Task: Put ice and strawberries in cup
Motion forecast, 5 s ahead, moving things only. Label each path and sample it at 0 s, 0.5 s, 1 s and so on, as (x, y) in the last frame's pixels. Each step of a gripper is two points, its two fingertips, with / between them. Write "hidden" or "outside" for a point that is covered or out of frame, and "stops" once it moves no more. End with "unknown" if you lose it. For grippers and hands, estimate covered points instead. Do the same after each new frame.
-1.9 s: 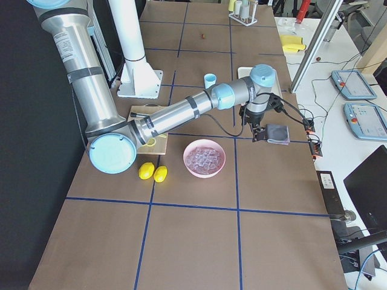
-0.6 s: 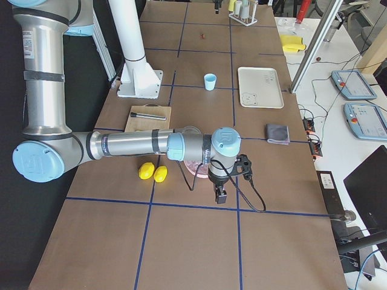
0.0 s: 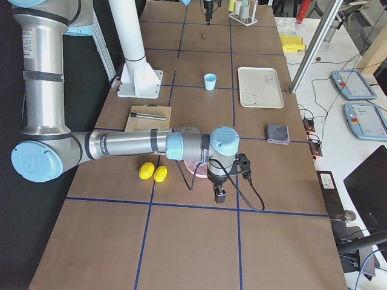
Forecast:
small red strawberry: (203, 36) (203, 36) (203, 36) (203, 36) (203, 36) (203, 36) (203, 34) (204, 28) (204, 27) (204, 31) (205, 35)
robot's left gripper: (210, 20)/(208, 27) (207, 29)/(205, 36) (204, 32)/(202, 39) (204, 33)/(202, 39) (204, 35)/(202, 39) (203, 37)/(202, 39) (203, 36)/(202, 37) (204, 30)/(203, 31) (204, 24)/(204, 26) (208, 28)/(207, 30) (204, 42)/(203, 45)
robot's right gripper: (212, 178)/(217, 199) (212, 178)/(217, 199) (212, 179)/(217, 199) (212, 179)/(217, 199) (212, 179)/(217, 199) (213, 178)/(217, 199) (213, 178)/(217, 199) (213, 178)/(217, 199) (212, 179)/(216, 199) (208, 183)/(211, 204) (208, 183)/(211, 204)

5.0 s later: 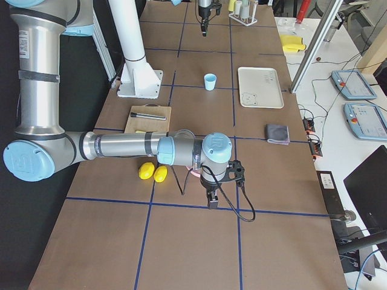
small red strawberry: (204, 34) (208, 47) (212, 60) (215, 73) (214, 76) hidden hidden hidden hidden hidden hidden
robot's left gripper: (204, 42)/(203, 44) (209, 57)/(208, 60) (214, 71)/(214, 75) (213, 74)/(213, 77) (212, 74)/(212, 78) (212, 70)/(212, 79) (214, 62)/(213, 70) (224, 34)/(220, 41) (229, 11)/(224, 18) (221, 1)/(218, 6) outside/(214, 3)

